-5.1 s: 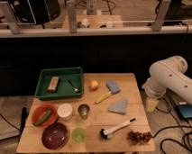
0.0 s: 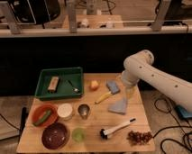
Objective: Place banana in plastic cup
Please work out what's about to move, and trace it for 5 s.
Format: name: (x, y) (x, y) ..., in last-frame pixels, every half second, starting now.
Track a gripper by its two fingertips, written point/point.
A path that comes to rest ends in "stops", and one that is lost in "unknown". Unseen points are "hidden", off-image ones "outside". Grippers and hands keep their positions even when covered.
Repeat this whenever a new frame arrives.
robot's right gripper: (127, 98)/(116, 80) (125, 97)/(115, 80) (123, 96)/(113, 80) (121, 97)/(111, 81) (118, 97)/(108, 81) (117, 97)/(106, 82) (116, 97)/(106, 84) (114, 97)/(106, 85) (114, 99)/(104, 85) (112, 100)/(101, 86) (109, 102)/(97, 90)

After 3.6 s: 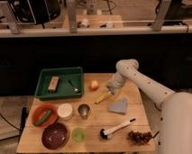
yellow banana: (103, 97) (103, 97) (103, 97) (103, 98) (102, 99) (101, 100) (100, 102) (99, 103) (98, 104) (97, 106) (97, 107)
robot's right gripper: (114, 97)/(106, 86) (113, 99)/(103, 85) (111, 100)/(100, 87) (109, 102)/(97, 90) (107, 100)/(102, 94) (105, 98)/(104, 97) (106, 95)/(105, 94) (107, 94)/(106, 93) (108, 94)/(107, 93) (107, 95)/(105, 94) (105, 98)/(104, 97)

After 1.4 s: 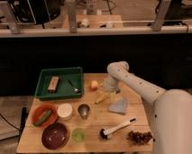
yellow banana: (103, 97) (102, 99) (101, 100) (100, 101) (99, 103) (99, 104) (98, 105) (97, 107) (96, 108) (95, 109) (94, 111)
robot's right gripper: (109, 102)/(97, 90) (108, 101)/(101, 93) (105, 98)/(104, 97) (105, 95)/(104, 94) (107, 94)/(107, 93) (108, 94)/(107, 93) (107, 95)/(106, 94) (105, 98)/(104, 96) (103, 101)/(102, 100) (99, 104)/(98, 103) (96, 107)/(94, 106)

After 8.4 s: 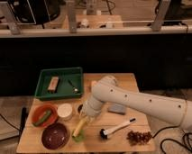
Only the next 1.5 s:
yellow banana: (80, 127) (76, 131) (74, 136) (76, 138)
robot's right gripper: (83, 122)/(81, 120) (77, 125)/(75, 124) (76, 130)/(74, 129) (77, 132)/(75, 132)

